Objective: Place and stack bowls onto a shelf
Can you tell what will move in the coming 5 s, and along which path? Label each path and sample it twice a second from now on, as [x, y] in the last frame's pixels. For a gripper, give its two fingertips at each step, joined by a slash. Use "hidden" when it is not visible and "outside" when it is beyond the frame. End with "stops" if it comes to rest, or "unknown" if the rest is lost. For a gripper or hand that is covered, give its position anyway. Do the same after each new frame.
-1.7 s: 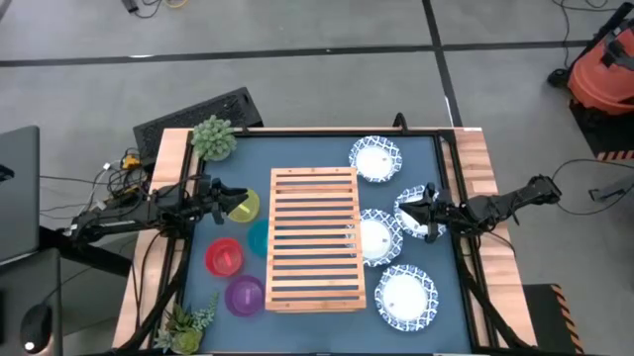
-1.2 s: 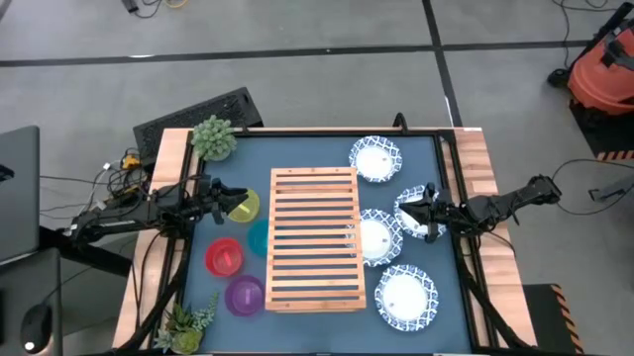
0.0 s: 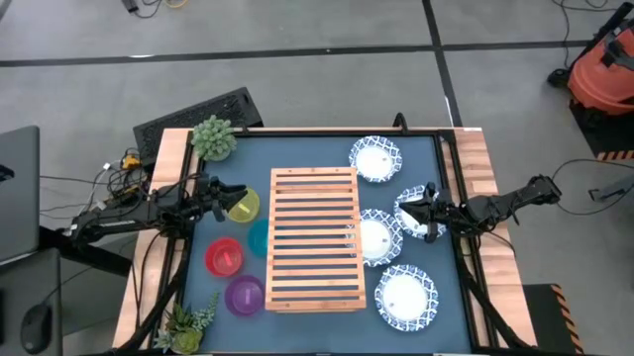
yellow bowl: [241, 205] [241, 205] [241, 205] [241, 205] [241, 205] [241, 205] [241, 205] [241, 205] [241, 207] [239, 200] [237, 186]
robot's left gripper: [246, 187]/[247, 192] [244, 182]/[245, 184] [237, 173]/[239, 174] [233, 167]/[229, 167] [233, 152]/[233, 152] [234, 163]/[243, 165] [227, 179]/[238, 187] [229, 195]/[238, 203] [228, 199]/[233, 203] [230, 199]/[230, 199] [229, 179]/[229, 179]
robot's right gripper: [400, 206]/[400, 205] [400, 206]/[400, 205] [406, 194]/[406, 194] [415, 176]/[415, 174] [418, 157]/[420, 155] [393, 158]/[395, 156] [381, 165]/[383, 163] stops

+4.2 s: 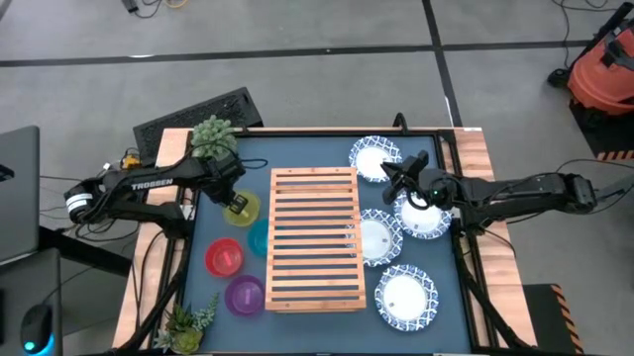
yellow bowl: [241, 208] [238, 194] [236, 181] [236, 169] [276, 153] [302, 164] [308, 180] [309, 185] stops
robot's left gripper: [230, 200]/[230, 201] [234, 194]/[234, 194] [222, 172]/[222, 172] [210, 167]/[210, 167] [263, 146]/[263, 146] [291, 159]/[291, 159] [300, 170]/[300, 170] [295, 172]/[296, 172] [295, 170]/[297, 172] [294, 166]/[301, 175] [293, 155]/[299, 164]
robot's right gripper: [381, 165]/[383, 163] [382, 168]/[384, 166] [382, 168]/[385, 166] [381, 177]/[383, 175] [384, 176]/[386, 174] [382, 179]/[384, 178] [385, 181]/[387, 180] stops

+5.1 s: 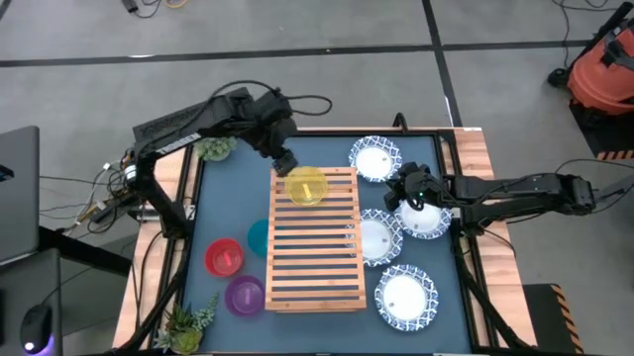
red bowl: [224, 257] [224, 257] [224, 257] [224, 257] [226, 255] [229, 252] [228, 243] [248, 211] [268, 179] [291, 166] [299, 174]
robot's left gripper: [287, 156]/[293, 165] [240, 190]/[245, 201] [231, 226]/[235, 236] [223, 235]/[226, 245] [224, 236]/[225, 240] [219, 239]/[219, 239] [217, 231]/[217, 231] [227, 200]/[227, 200] [249, 175]/[249, 175] [281, 162]/[281, 162] [282, 172]/[282, 172]

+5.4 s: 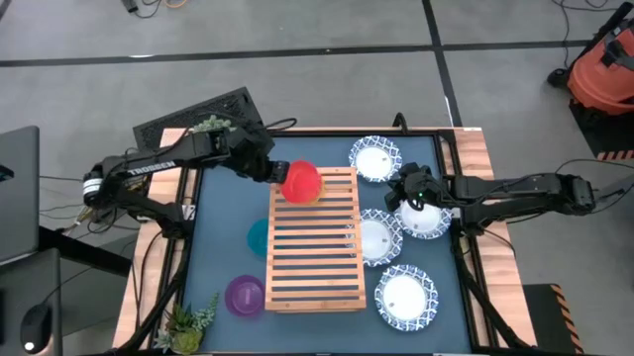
teal bowl: [266, 237] [266, 237] [266, 237] [266, 237] [266, 237] [266, 237] [266, 237] [266, 237] [256, 238] [249, 205] [243, 171]
robot's left gripper: [286, 178]/[286, 178] [291, 174]/[292, 174] [280, 179]/[284, 181] [231, 197]/[235, 201] [236, 209]/[244, 217] [238, 217]/[248, 224] [244, 220]/[254, 226] [248, 226]/[257, 233] [243, 231]/[244, 231] [229, 226]/[229, 226] [230, 184]/[230, 184]

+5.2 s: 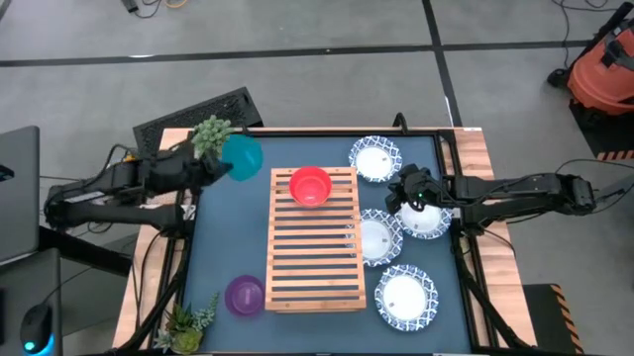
teal bowl: [241, 157] [277, 157] [300, 167] [305, 176] [307, 178] stops
robot's left gripper: [235, 165]/[235, 165] [269, 150]/[269, 150] [291, 160]/[291, 160] [292, 170]/[292, 170] [293, 168]/[293, 168] [294, 164]/[299, 167] [290, 151]/[296, 155] [298, 159]/[298, 159] [301, 169]/[301, 169] [299, 168]/[299, 168] [312, 161]/[312, 161]

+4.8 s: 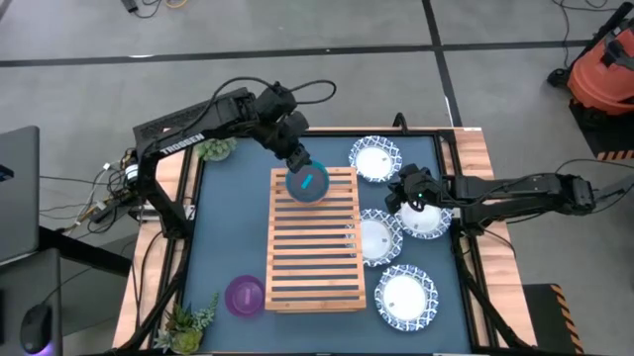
purple bowl: [245, 296] [245, 296] [245, 296] [245, 296] [245, 296] [245, 296] [241, 266] [238, 229] [234, 191] [254, 152] [291, 138]
robot's left gripper: [311, 162]/[311, 162] [314, 165]/[314, 165] [254, 191]/[254, 191] [239, 229]/[243, 239] [235, 257]/[240, 270] [233, 273]/[239, 285] [236, 286]/[237, 287] [222, 268]/[222, 268] [227, 212]/[227, 212] [246, 158]/[246, 158] [281, 139]/[281, 139]

